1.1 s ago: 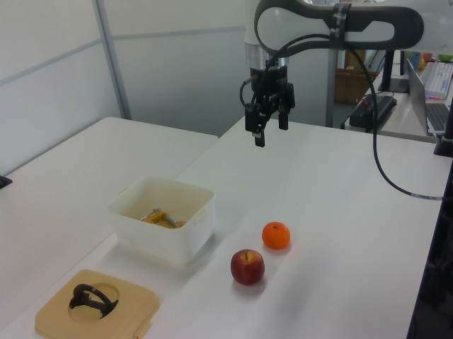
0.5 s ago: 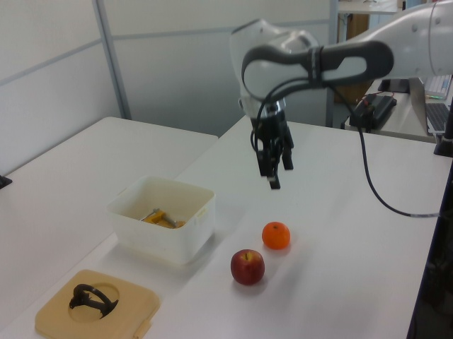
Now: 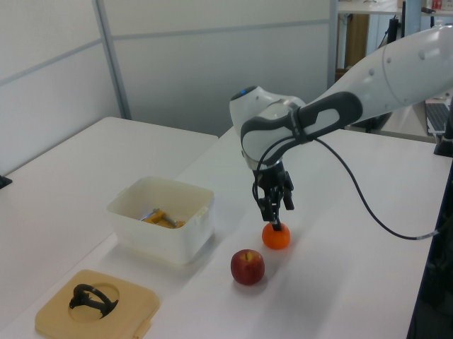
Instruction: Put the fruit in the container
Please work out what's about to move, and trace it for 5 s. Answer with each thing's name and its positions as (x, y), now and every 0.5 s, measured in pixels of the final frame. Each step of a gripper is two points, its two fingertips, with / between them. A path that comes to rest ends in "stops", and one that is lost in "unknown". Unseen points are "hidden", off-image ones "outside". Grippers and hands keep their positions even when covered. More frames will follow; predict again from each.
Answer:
orange: (276, 236) (275, 232) (274, 231) (274, 228) (262, 211) (226, 173) (185, 174) (185, 224) stops
red apple: (248, 267) (248, 267) (248, 267) (248, 267) (248, 267) (248, 267) (248, 267) (248, 267) (248, 267) (248, 267) (242, 257)
gripper: (290, 211)/(279, 230) (286, 224)/(274, 244) (283, 225)/(274, 241) (284, 217)/(271, 236) (271, 204)/(260, 219) (235, 163)/(222, 178) (196, 165)/(178, 179) (206, 188)/(181, 205) (237, 215)/(220, 238) (250, 245)/(239, 271) (255, 252)/(246, 278)

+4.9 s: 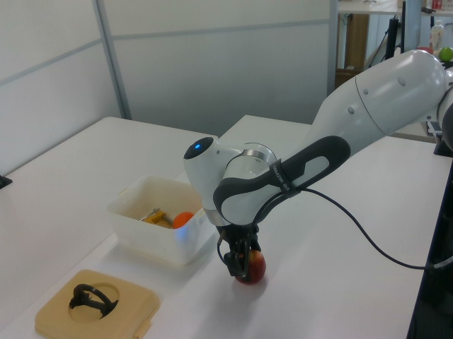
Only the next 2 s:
red apple: (249, 267) (225, 234) (201, 186) (176, 194) hidden
gripper: (256, 252)/(246, 279) (236, 226)/(225, 249) (212, 176)/(197, 197) (189, 186)/(166, 202) (205, 182)/(178, 198)

